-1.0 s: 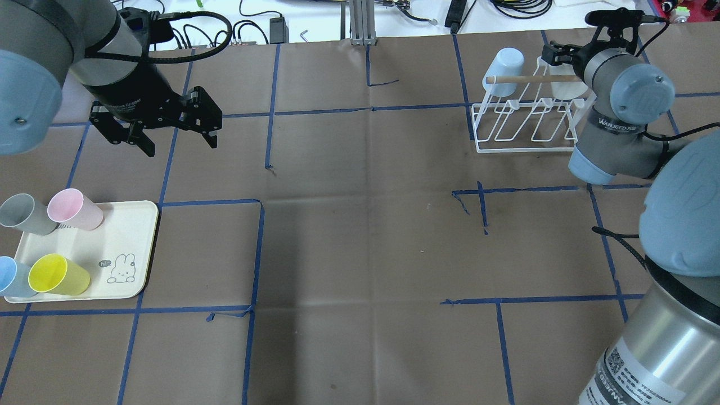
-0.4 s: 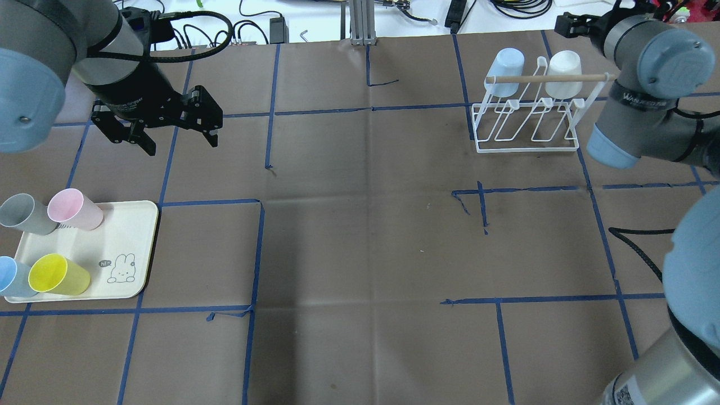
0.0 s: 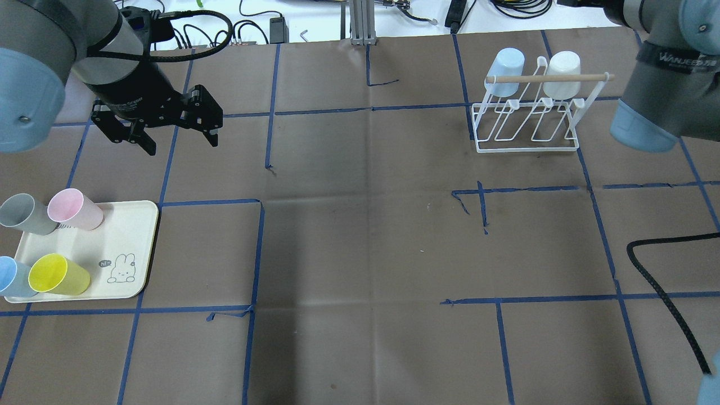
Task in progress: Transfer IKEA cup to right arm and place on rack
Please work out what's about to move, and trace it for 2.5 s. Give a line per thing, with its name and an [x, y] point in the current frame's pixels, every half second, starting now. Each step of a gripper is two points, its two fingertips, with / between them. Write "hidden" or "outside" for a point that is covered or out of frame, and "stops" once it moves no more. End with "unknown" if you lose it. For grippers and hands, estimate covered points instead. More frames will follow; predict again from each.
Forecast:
robot's right gripper: outside [530, 40]/[583, 39] [516, 106]/[572, 106] [486, 151]/[545, 145] [480, 154]/[540, 149] [480, 156]/[540, 151]

